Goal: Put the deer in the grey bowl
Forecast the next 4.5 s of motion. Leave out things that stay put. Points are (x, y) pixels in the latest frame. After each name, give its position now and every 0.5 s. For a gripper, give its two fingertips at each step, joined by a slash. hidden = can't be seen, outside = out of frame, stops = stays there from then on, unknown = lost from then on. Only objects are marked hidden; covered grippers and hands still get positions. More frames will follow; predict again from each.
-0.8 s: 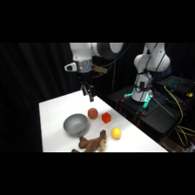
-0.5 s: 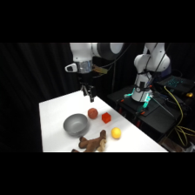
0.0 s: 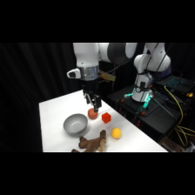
brown plush deer: (91, 144) (91, 144) (91, 144) (90, 143) (86, 138) (81, 132) (72, 115) (75, 114) (80, 120) (83, 121)
black robot gripper: (88, 103)/(96, 112) (91, 117)/(99, 125) (95, 130)/(103, 139) (97, 140)/(104, 148) (93, 134)/(99, 140) (89, 127)/(92, 130) (81, 111)/(83, 114) (81, 111)/(84, 114) (83, 115)/(86, 119) (80, 111)/(83, 116)

